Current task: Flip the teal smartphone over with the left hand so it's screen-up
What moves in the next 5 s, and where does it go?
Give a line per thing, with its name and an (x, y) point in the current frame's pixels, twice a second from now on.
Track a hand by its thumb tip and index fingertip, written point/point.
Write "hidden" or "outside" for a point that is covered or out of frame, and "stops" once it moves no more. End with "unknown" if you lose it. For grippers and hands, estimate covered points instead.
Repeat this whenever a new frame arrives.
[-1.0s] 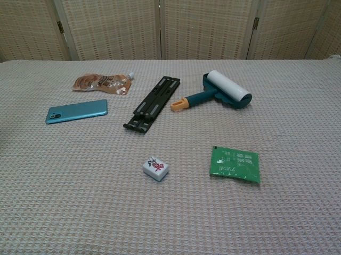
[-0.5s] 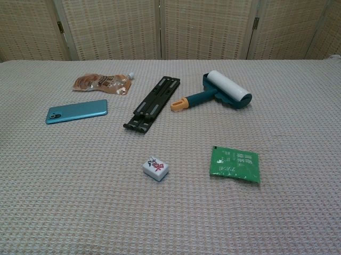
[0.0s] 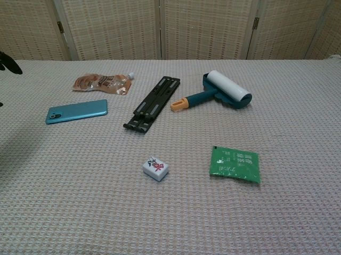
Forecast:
left robot hand: (2, 104)/(21, 73) (75, 103)/(93, 86) (87, 98)/(98, 94) (90, 103)/(98, 100) (93, 106)/(102, 104) (77, 114)/(95, 92) (74, 123)/(90, 104) (72, 125)/(86, 107) (71, 125)/(85, 108) (70, 125)/(83, 107) (68, 114)/(79, 107)

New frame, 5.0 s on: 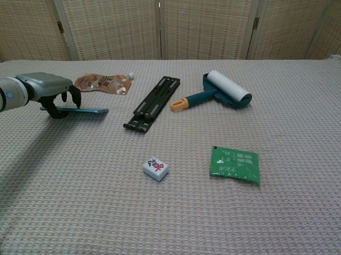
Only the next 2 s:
teal smartphone: (74, 110) (70, 106) (75, 103) (78, 104) (78, 104)
left robot hand: (68, 114)/(79, 107) (56, 105)/(70, 99) (63, 89)/(77, 76) (51, 76)/(62, 53) outside

